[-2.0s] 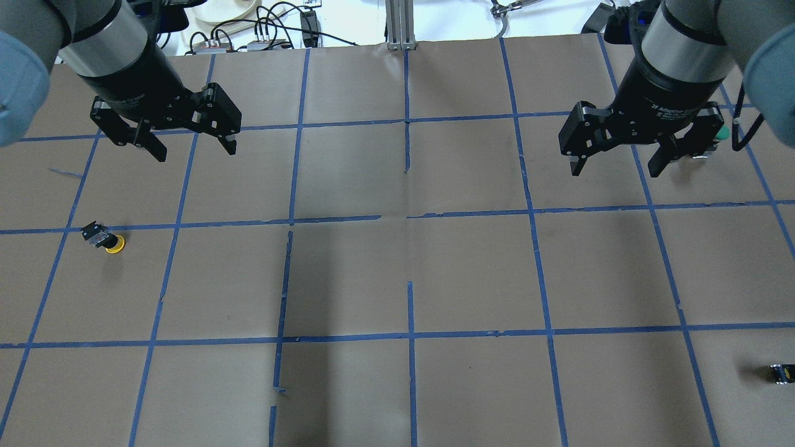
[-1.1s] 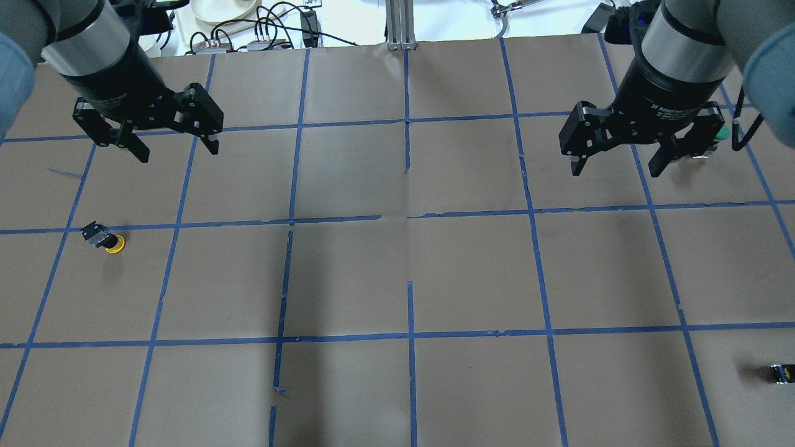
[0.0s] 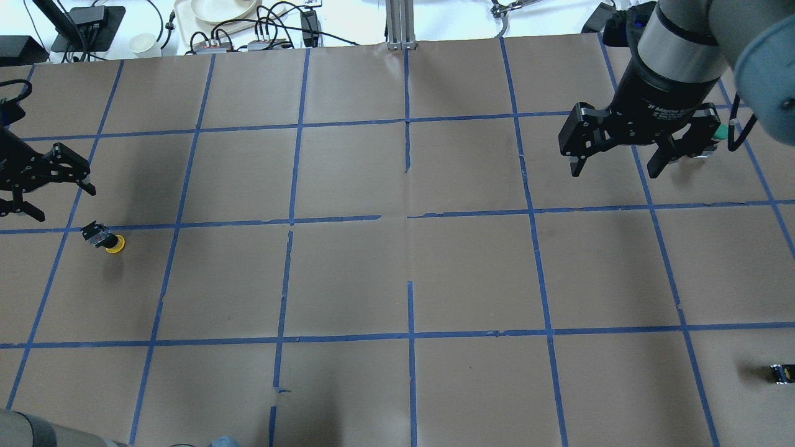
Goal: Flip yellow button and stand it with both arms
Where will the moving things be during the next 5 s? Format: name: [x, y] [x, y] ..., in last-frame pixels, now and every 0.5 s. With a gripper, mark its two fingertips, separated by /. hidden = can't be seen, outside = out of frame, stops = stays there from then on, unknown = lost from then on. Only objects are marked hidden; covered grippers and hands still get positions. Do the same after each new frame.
yellow push button: [104, 238] [104, 238] [104, 238] [104, 237] [105, 217] [143, 175] [237, 126] [313, 75] [375, 28] [393, 12] [393, 6]
robot's left gripper: [44, 216]/[92, 192] [59, 232]/[103, 210] [74, 244]/[116, 223] [84, 241]/[110, 228] [78, 219]/[96, 209] [119, 182]/[134, 170] [224, 137]/[236, 120] [299, 82]/[307, 57] [362, 43]/[366, 10] [378, 24]/outside [379, 19]/outside
robot's right gripper: [576, 172]/[647, 173] [577, 171]/[647, 173] [578, 170]/[649, 172] [579, 170]/[649, 172] [581, 170]/[651, 172] [583, 169]/[653, 171] [579, 163]/[648, 169] [549, 139]/[608, 173] [520, 57]/[551, 123] outside/[514, 67] outside/[460, 68]

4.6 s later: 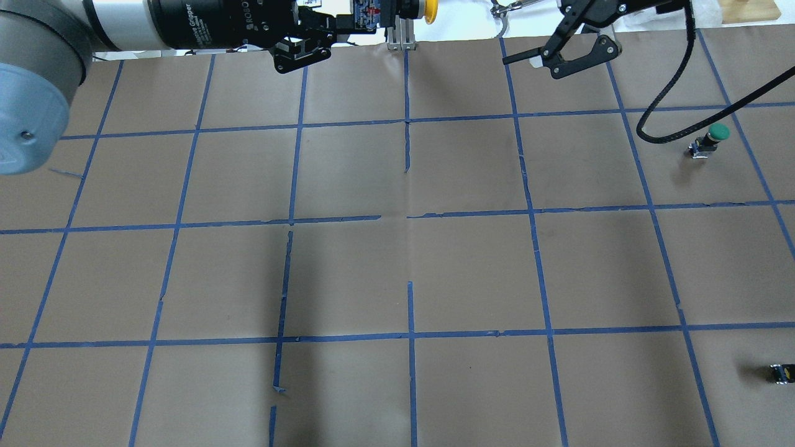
yellow push button: [395, 10] [392, 4] [390, 2] [388, 0] [388, 0] [388, 0] [388, 0] [388, 0] [389, 0] hidden [552, 98]
robot's left gripper: [378, 23]/outside [379, 14]/outside [376, 3]/outside [376, 3]/outside [376, 3]/outside [376, 3]/outside [376, 3]/outside [376, 3]/outside [365, 24]/outside [358, 47]/outside [335, 108]/[366, 60]
robot's right gripper: outside/[503, 59] outside/[448, 71] outside/[428, 55] outside/[425, 40] outside/[420, 35] outside/[418, 30] outside/[411, 14] outside/[411, 13] outside/[435, 2] outside/[530, 17] [560, 87]/[574, 109]

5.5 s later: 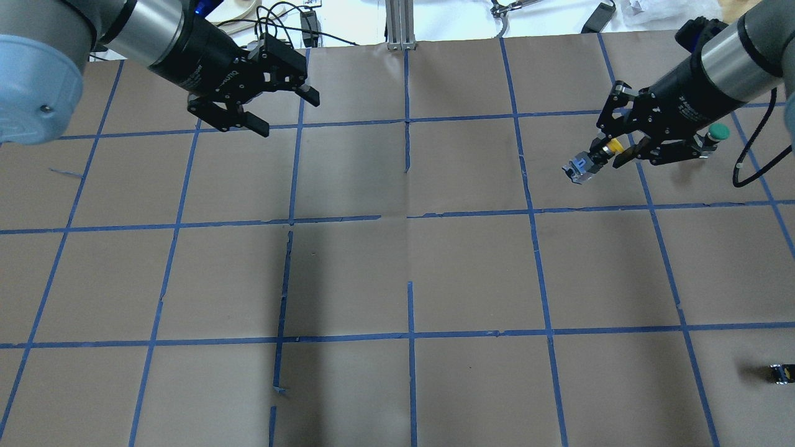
yellow push button: [593, 160] [658, 183] [717, 202] [735, 217] [741, 229] [743, 234] stops
robot's left gripper: [271, 131]/[316, 102] [191, 125]/[249, 107] [166, 142]/[229, 129] [170, 147]/[234, 135] [169, 147]/[234, 135] [169, 147]/[234, 135] [169, 146]/[233, 134] [167, 144]/[232, 132] [166, 143]/[231, 131] stops
robot's right gripper: [594, 148]/[614, 161] [649, 172]/[672, 179] [716, 195]/[740, 203] [740, 212]/[763, 221] [742, 218]/[763, 228] [743, 224]/[764, 235] [744, 226]/[764, 237] [739, 227]/[762, 238] [723, 220]/[776, 244] [716, 207]/[774, 230] [661, 177]/[726, 194]

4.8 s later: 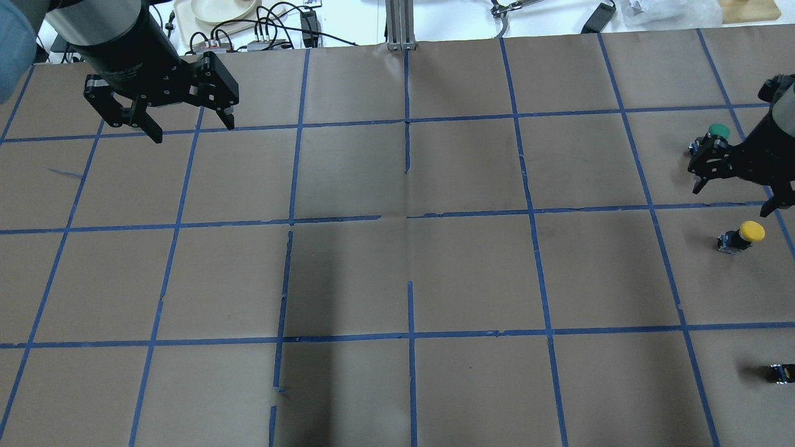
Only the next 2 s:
robot's right gripper: [698, 190]/[759, 212] [609, 176]/[677, 185] [578, 190]/[649, 196] stops

